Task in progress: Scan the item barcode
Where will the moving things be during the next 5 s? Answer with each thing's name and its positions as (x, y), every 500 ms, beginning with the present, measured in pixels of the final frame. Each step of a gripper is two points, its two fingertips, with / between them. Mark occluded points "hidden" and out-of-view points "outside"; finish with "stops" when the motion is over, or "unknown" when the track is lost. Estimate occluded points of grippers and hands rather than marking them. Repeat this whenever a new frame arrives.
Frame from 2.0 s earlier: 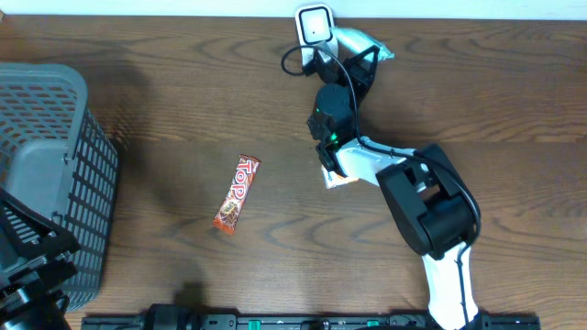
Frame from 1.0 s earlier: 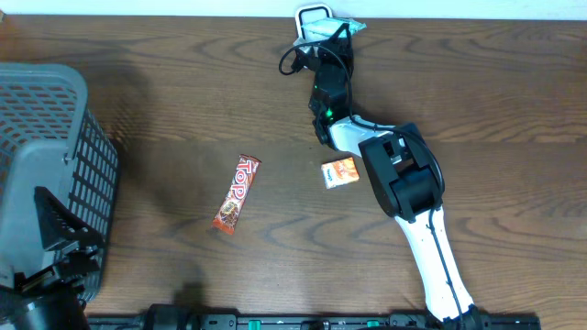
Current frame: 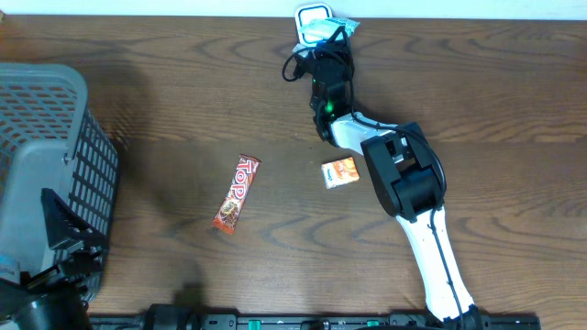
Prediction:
light teal wipes packet: (327, 31) (410, 80) (494, 128) (561, 167) hidden hidden (574, 196) stops
robot's right gripper: (342, 27)/(342, 27) (362, 6)/(362, 6) (485, 88)/(486, 88) (561, 171)/(576, 175) (519, 79)/(566, 99) (332, 152)/(373, 143) (322, 175)/(361, 164) (322, 177)/(351, 169) (326, 171)/(356, 163) (323, 170)/(363, 157) (325, 184)/(359, 171)

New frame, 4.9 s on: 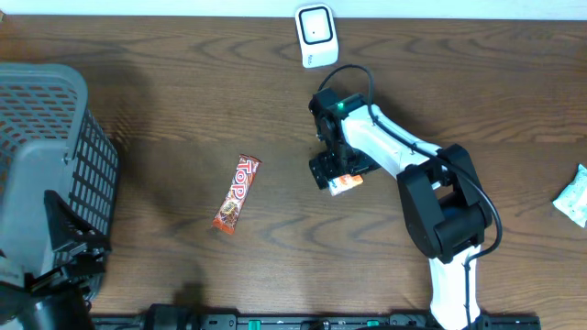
small orange tissue pack: (344, 179) (348, 187) (338, 196) (330, 189) hidden hidden hidden hidden hidden (552, 170) (548, 168)
robot's left gripper: outside/(47, 195) outside/(54, 191) outside/(54, 191) outside/(54, 192) (8, 230)/(73, 198) (21, 234)/(85, 204) (29, 239)/(92, 210) (30, 240)/(93, 211) stops
robot's right gripper: (324, 185)/(362, 171) (335, 190)/(355, 184) (326, 201)/(346, 199) (324, 200)/(342, 199) (303, 105)/(319, 103) (312, 24)/(326, 21) (312, 18)/(325, 15) (335, 43)/(350, 40) (514, 103)/(529, 105) (538, 104)/(582, 131) (325, 103)/(369, 93)

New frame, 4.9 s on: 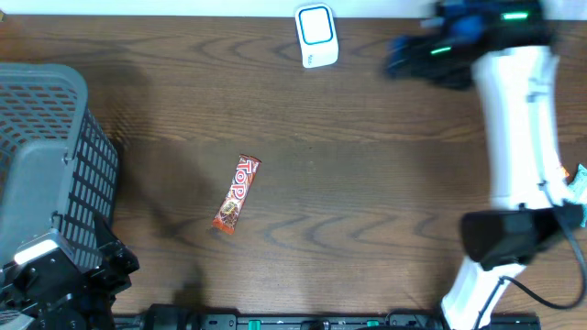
red candy bar: (237, 193) (237, 193) (237, 193) (237, 193) (234, 197) (221, 212) (221, 212) (221, 212) (221, 213) (226, 211) (266, 174)
robot's left gripper: (34, 242)/(96, 215) (37, 245)/(99, 218) (43, 252)/(105, 226) (43, 252)/(105, 226) (44, 254)/(106, 228) (46, 256)/(107, 230) (48, 259)/(109, 234) (50, 263)/(111, 239) (51, 263)/(112, 239) stops
robot's right gripper: (372, 76)/(419, 80) (247, 166)/(287, 155) (240, 156)/(276, 144) (244, 174)/(268, 158) (239, 183)/(260, 162) (254, 179)/(254, 179) (229, 183)/(262, 168) (215, 181)/(256, 175) (203, 188)/(239, 185) (225, 189)/(227, 189) (273, 151)/(273, 151)

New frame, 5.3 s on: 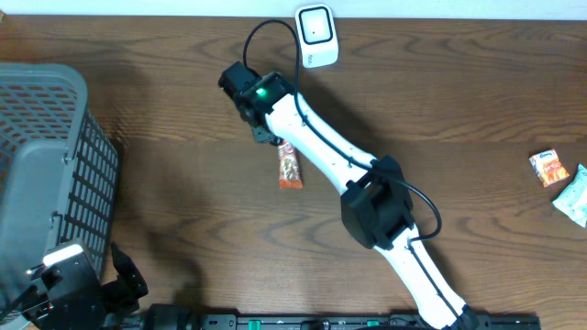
red candy bar: (288, 154) (305, 142) (317, 135) (287, 162) (269, 172) (269, 172) (269, 172) (266, 178) (263, 186) (263, 211) (284, 234)
robot's left gripper: (53, 267)/(113, 243) (53, 267)/(114, 243) (65, 261)/(125, 242) (65, 261)/(125, 241) (66, 260)/(126, 241) (68, 262)/(128, 243) (68, 262)/(128, 244) (69, 263)/(128, 244) (70, 265)/(129, 247) stops
robot's right gripper: (286, 124)/(286, 124) (322, 97)/(322, 97) (321, 115)/(321, 115) (271, 151)/(278, 153) (263, 184)/(298, 183) (279, 209)/(300, 192) (275, 208)/(289, 184) (274, 205)/(279, 197) (275, 214)/(275, 214) (261, 189)/(261, 189) (312, 181)/(340, 184)

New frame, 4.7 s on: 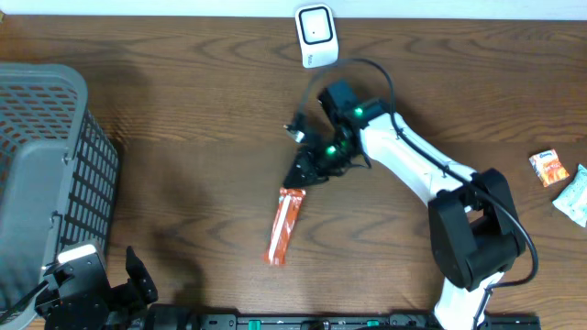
red candy bar: (284, 225) (284, 241) (283, 244) (283, 244) (292, 245) (297, 248) (298, 250) (297, 250) (294, 230) (297, 202) (300, 193)
robot's right gripper: (286, 186)/(286, 186) (331, 172)/(334, 172) (286, 240)/(286, 240) (276, 268)/(276, 268) (269, 265)/(269, 265) (276, 261)/(276, 261) (297, 251)/(297, 251) (302, 266)/(302, 266) (292, 244)/(292, 244) (297, 203)/(297, 203) (318, 220)/(318, 220)

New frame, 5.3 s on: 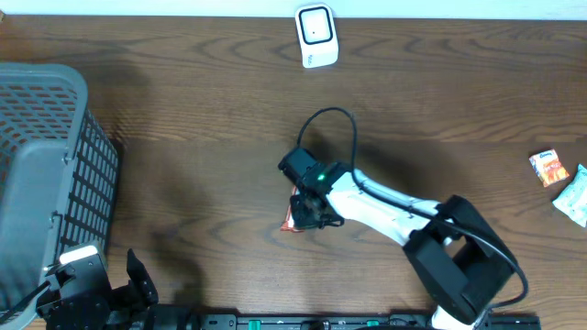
red candy bar: (300, 193) (282, 190) (282, 190) (282, 190) (282, 190) (282, 190) (282, 190) (280, 189) (269, 169) (244, 129) (220, 93)
robot's right gripper: (306, 221)/(306, 221) (256, 216)/(278, 211) (289, 165)/(330, 153) (285, 148)/(313, 167) (284, 150)/(301, 177) (280, 152)/(296, 175) (281, 171)/(295, 189) (285, 170)/(294, 181) (281, 163)/(281, 163) (240, 99)/(240, 99) (206, 79)/(206, 79)

